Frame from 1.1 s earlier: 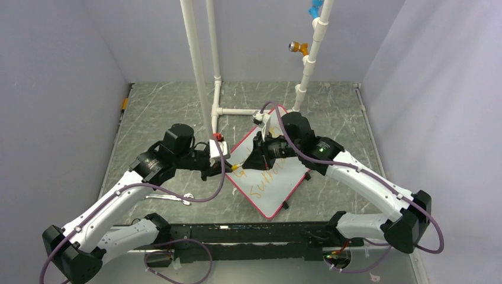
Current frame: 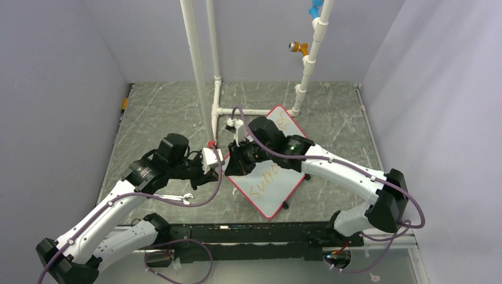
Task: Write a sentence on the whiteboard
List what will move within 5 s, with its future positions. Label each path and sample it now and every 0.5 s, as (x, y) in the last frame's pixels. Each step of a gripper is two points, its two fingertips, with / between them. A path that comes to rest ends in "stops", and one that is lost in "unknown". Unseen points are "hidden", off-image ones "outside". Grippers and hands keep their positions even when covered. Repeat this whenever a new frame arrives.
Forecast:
white marker with yellow cap: hidden hidden (238, 166) (241, 166) (242, 163) (228, 161) (207, 158) (195, 159) hidden hidden (200, 177)
robot's left gripper: (220, 177)/(220, 177) (219, 178)/(219, 178) (225, 163)/(227, 171) (228, 161)/(229, 173) (232, 170)/(232, 170) (226, 162)/(226, 162) (204, 163)/(204, 163) (195, 181)/(195, 181) (192, 191)/(192, 191) (187, 191)/(201, 187) (174, 172)/(197, 167)
robot's right gripper: (225, 174)/(226, 173) (224, 174)/(225, 173) (229, 171)/(230, 169) (235, 168)/(236, 167) (235, 168)/(236, 166) (237, 164)/(254, 149) (262, 144)/(285, 134) (270, 145)/(293, 138) (271, 149)/(294, 142) (272, 150)/(295, 143) (275, 154)/(299, 148)

